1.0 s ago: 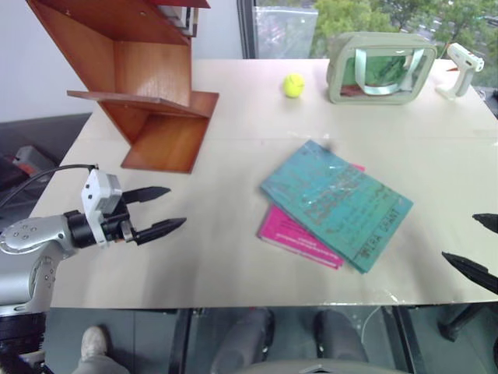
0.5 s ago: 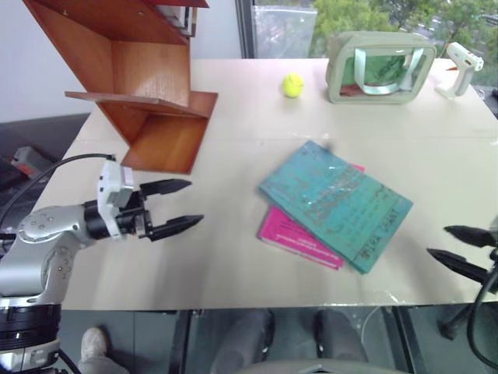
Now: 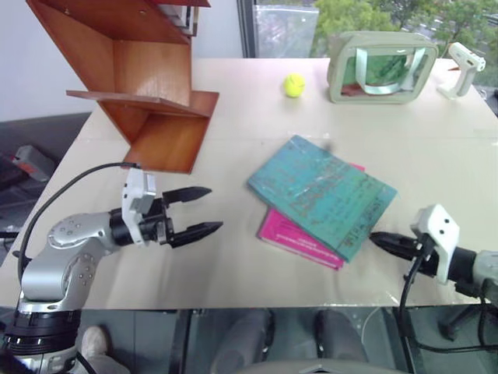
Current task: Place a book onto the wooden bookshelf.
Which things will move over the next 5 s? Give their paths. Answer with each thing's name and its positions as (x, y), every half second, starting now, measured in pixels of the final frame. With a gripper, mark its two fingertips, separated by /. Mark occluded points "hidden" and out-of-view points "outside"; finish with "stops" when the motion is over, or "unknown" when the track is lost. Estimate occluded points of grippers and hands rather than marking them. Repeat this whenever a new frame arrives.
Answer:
teal book: (321, 193) (308, 187) (298, 182) (298, 182) (298, 182) (302, 183) (307, 182) (305, 178) (297, 98) (238, 53) (197, 21)
left gripper: (212, 190)/(223, 223) (218, 195)/(226, 230) (223, 199)/(228, 238) (218, 199)/(223, 233) (226, 193)/(237, 210) (255, 185)/(258, 195) (275, 177)/(270, 197) (279, 175)/(275, 186) (271, 112)/(267, 120) (205, 64)/(202, 61) (170, 25)/(169, 16)
right gripper: (369, 237)/(372, 234) (346, 234)/(349, 230) (328, 230)/(331, 226) (332, 231)/(335, 228) (356, 230)/(359, 227) (347, 218)/(366, 186) (339, 214)/(367, 172) (338, 212)/(367, 171) (352, 187)/(385, 147) (383, 176)/(418, 139) (379, 160)/(411, 121)

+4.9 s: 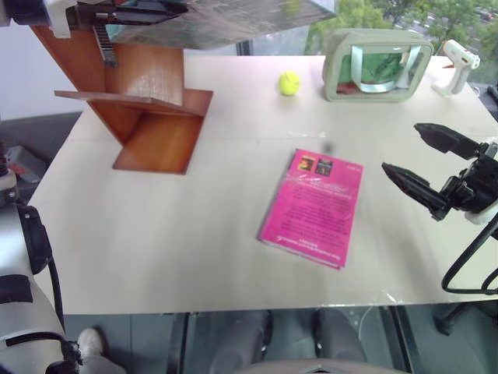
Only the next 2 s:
teal book: (218, 9) (115, 69) (123, 88) (119, 86) (126, 86)
left gripper: (188, 10)/(185, 4) (100, 83)/(103, 62) (115, 101)/(105, 56) (199, 136)/(192, 87) (225, 185)/(212, 156)
right gripper: (381, 164)/(413, 125) (370, 144)/(402, 102) (332, 146)/(360, 95) (339, 162)/(362, 119) (369, 210)/(396, 177)

